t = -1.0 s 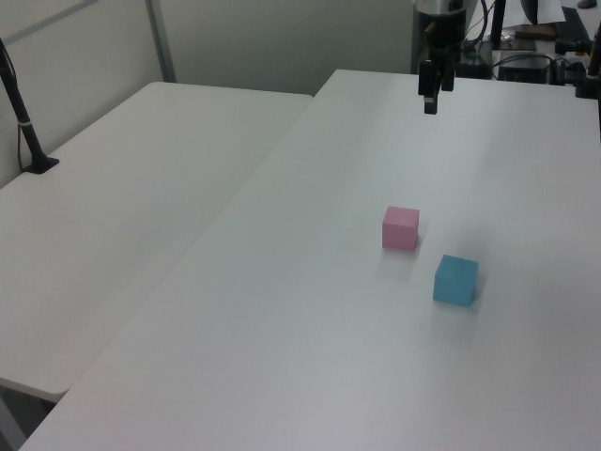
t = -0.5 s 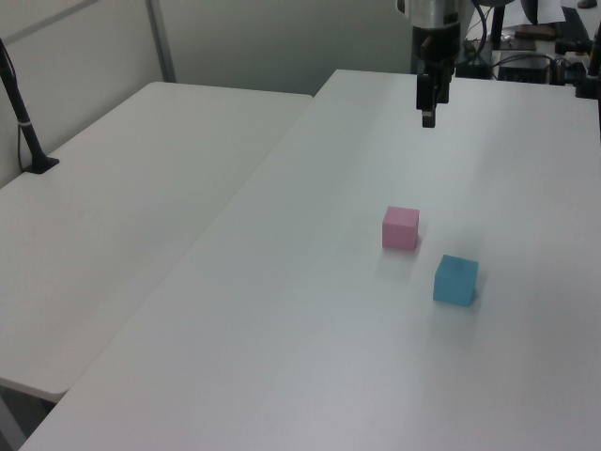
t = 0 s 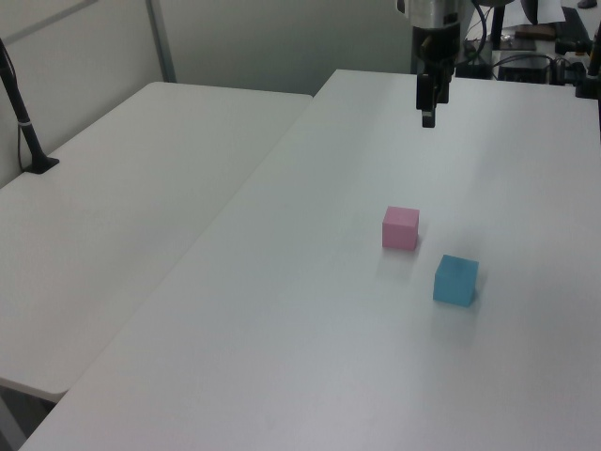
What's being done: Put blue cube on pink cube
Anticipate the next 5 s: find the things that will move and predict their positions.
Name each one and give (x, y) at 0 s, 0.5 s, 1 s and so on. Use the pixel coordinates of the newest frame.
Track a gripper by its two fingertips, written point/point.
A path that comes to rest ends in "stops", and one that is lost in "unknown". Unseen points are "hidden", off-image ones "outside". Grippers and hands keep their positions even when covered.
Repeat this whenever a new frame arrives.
gripper: (442, 105)/(429, 127) (442, 105)/(429, 127) (444, 109)/(432, 132) (455, 167)/(445, 194) (467, 221)/(461, 253) (463, 254)/(455, 286) (461, 263)/(453, 294) (459, 273)/(453, 296) (458, 264)/(451, 296) (457, 256)/(451, 289) (455, 252)/(449, 285)

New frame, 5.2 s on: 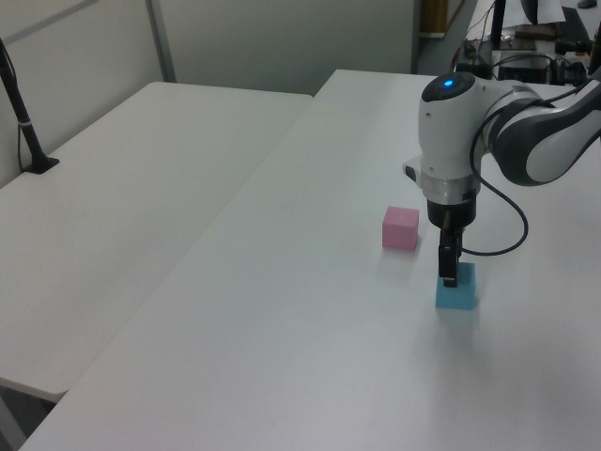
blue cube: (455, 286) (455, 284) (451, 267) (456, 198) (440, 144) (407, 127) (393, 159) (395, 195) (396, 202) stops
gripper: (456, 252)/(451, 286) (463, 263)/(462, 297) (456, 266)/(455, 288) (467, 189)/(461, 208) (459, 143)/(450, 158) (416, 127)/(404, 141) (403, 156)/(392, 170) (408, 198)/(398, 214) (409, 198)/(399, 217) (416, 195)/(403, 221) (416, 142)/(401, 167)

